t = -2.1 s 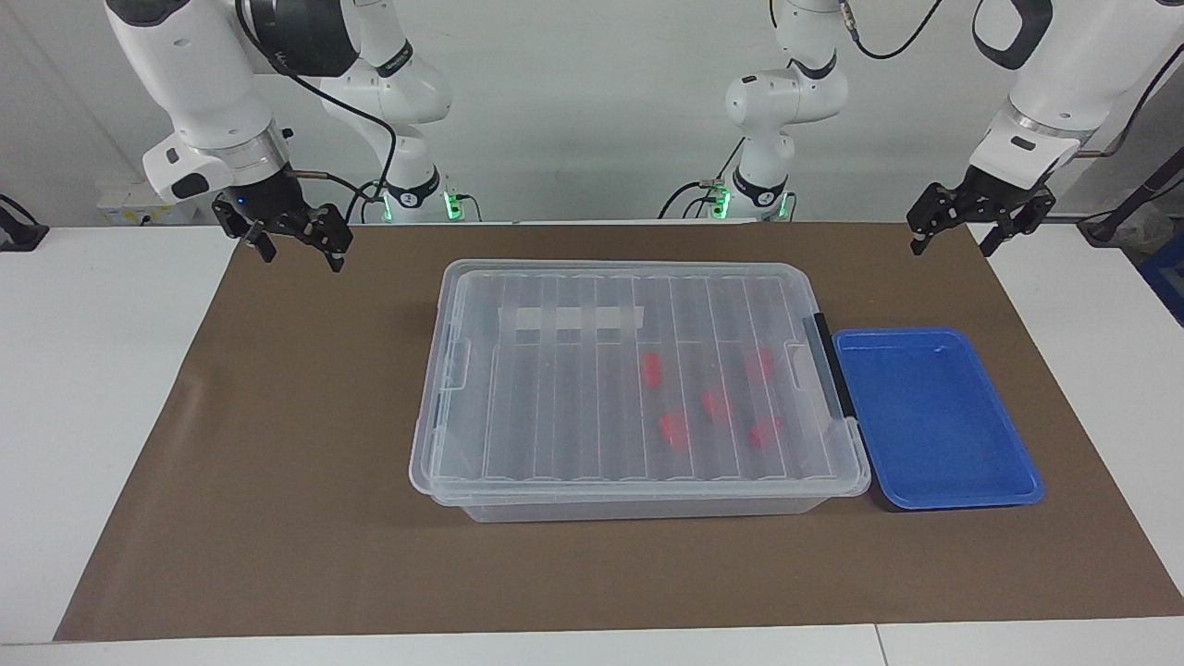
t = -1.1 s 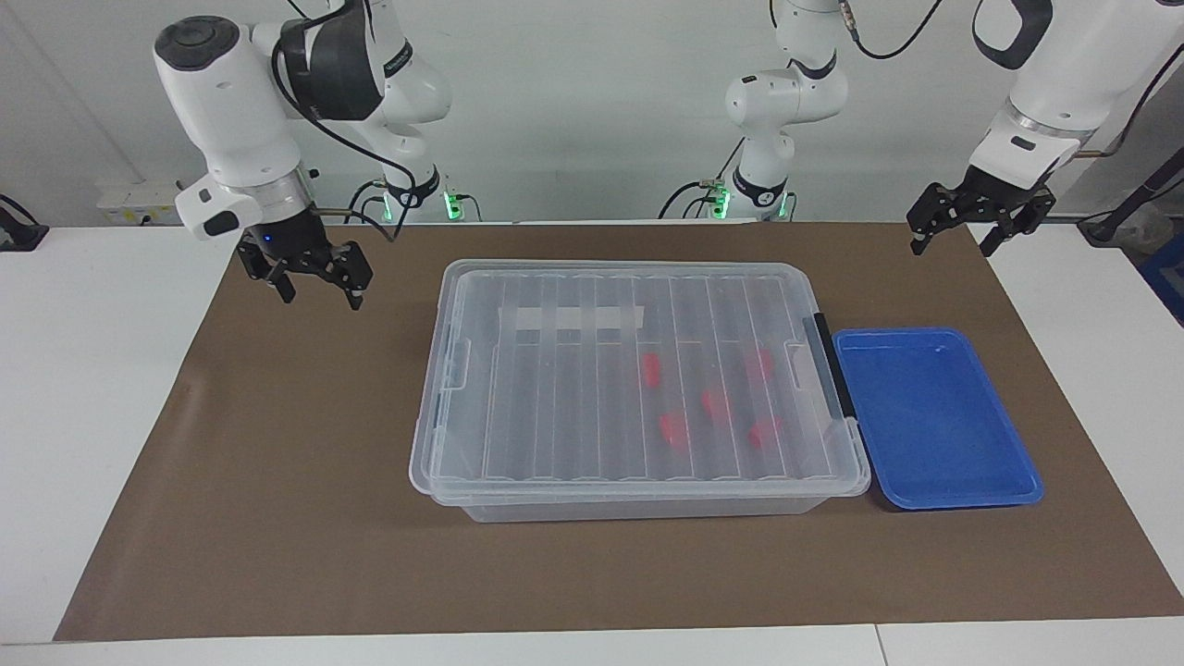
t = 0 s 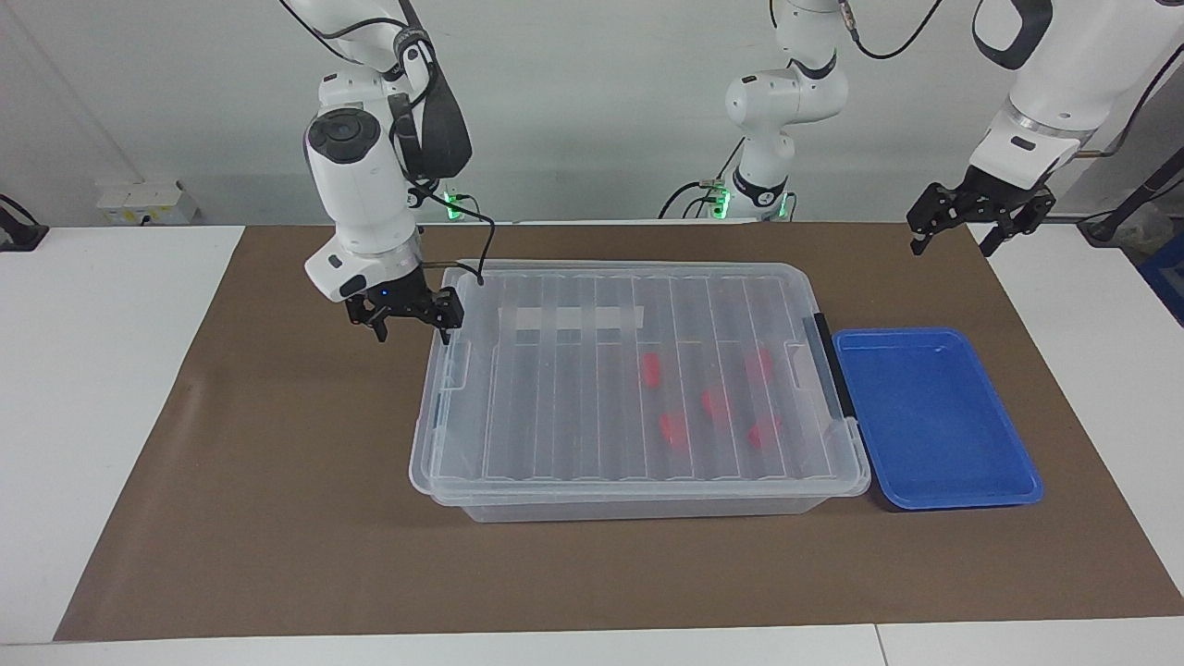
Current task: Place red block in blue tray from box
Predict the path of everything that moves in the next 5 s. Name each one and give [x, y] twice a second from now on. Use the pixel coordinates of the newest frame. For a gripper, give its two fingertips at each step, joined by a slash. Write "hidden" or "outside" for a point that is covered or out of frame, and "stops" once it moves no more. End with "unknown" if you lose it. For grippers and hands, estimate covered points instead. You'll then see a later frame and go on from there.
clear plastic box lid: [633, 372] [633, 372] [607, 372] [550, 372] [507, 372] [482, 372] stops
robot's left gripper: [921, 250]/[986, 251] [921, 250]/[986, 251] [921, 250]/[986, 251] [921, 250]/[986, 251] [921, 250]/[986, 251] [921, 250]/[986, 251] [921, 250]/[986, 251] [903, 256]/[967, 254] [796, 294]/[852, 283] [729, 372]/[779, 358] [701, 398]/[747, 384]
robot's right gripper: [386, 336]/[445, 339] [383, 331]/[441, 334] [362, 328]/[420, 332] [308, 331]/[368, 330] [271, 335]/[332, 328] [240, 337]/[302, 327] [237, 333]/[301, 323] [283, 303]/[346, 304] [286, 271]/[350, 279] [273, 253]/[340, 262] [276, 257]/[341, 266]

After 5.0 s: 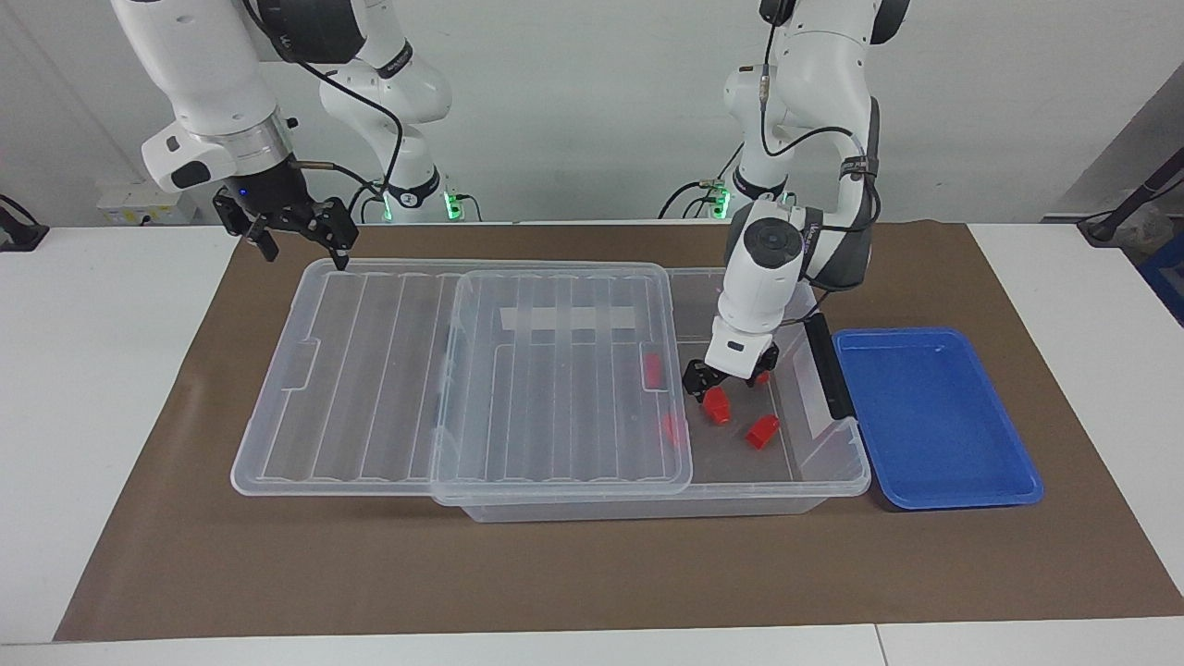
clear plastic box lid: [475, 372] [475, 372] [475, 372] [475, 372] [475, 372] [476, 371] [478, 370] [479, 372] [486, 372] [516, 372] [567, 372]
red block: [716, 405] [716, 405] [726, 405] [782, 370] [883, 343] [962, 366] [953, 392] [944, 413] [938, 413] [928, 414] [926, 414]
robot's left gripper: [702, 398]/[748, 384] [696, 404]/[732, 393] [713, 401]/[729, 396] [766, 363]/[782, 354] [865, 334]/[883, 328] [945, 367]/[964, 367] [950, 387]/[970, 389] [930, 407]/[948, 408] [919, 409]/[936, 408] stops
robot's right gripper: [276, 257]/[341, 265] [274, 258]/[339, 267] [277, 260]/[338, 269] [274, 287]/[290, 290] [257, 334]/[257, 334] [272, 343]/[273, 344] [275, 348]/[275, 348] [270, 349]/[271, 349] [275, 352]/[275, 352] [323, 349]/[323, 349] [390, 343]/[391, 343]

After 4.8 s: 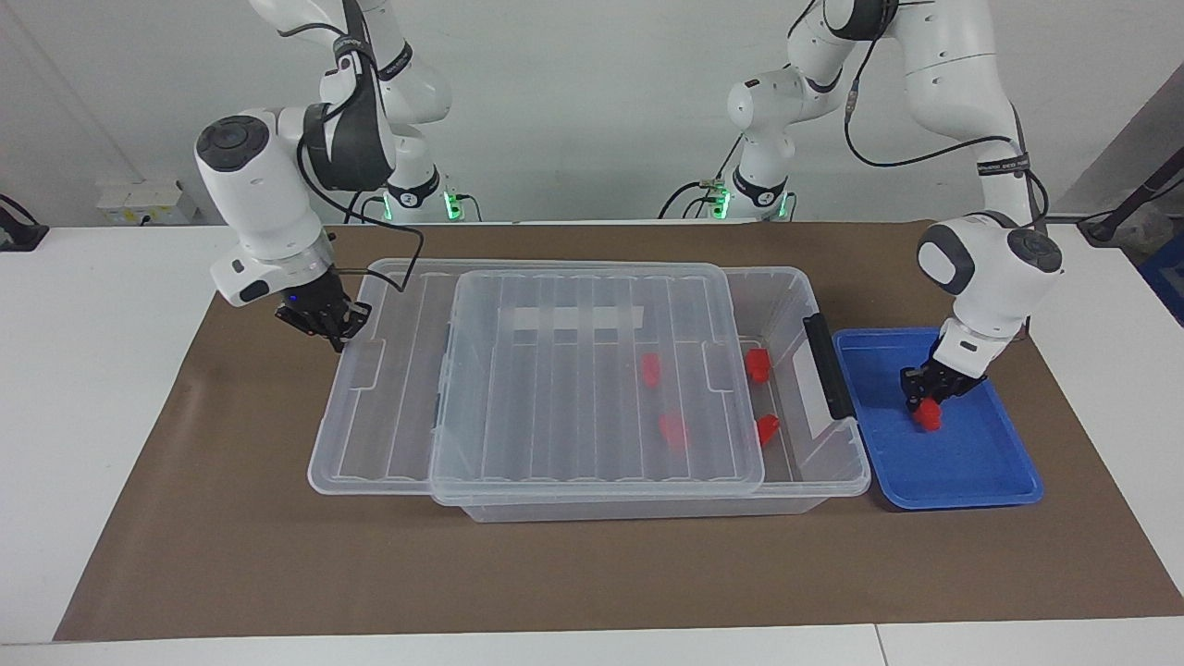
clear plastic box lid: [544, 372] [615, 372] [628, 372] stops
robot's left gripper: [913, 411]/[930, 409] [913, 411]/[930, 410] [911, 411]/[931, 410] [898, 409]/[945, 406] [926, 388]/[978, 386] [933, 316]/[991, 317] [908, 268]/[972, 273] [901, 259]/[966, 265] stops
robot's right gripper: [370, 345]/[371, 345] [414, 338]/[415, 338] [423, 337]/[424, 337] [431, 340]/[432, 340] [381, 327]/[382, 327] [313, 317]/[349, 319] [277, 279]/[343, 285] [269, 264]/[335, 270] stops

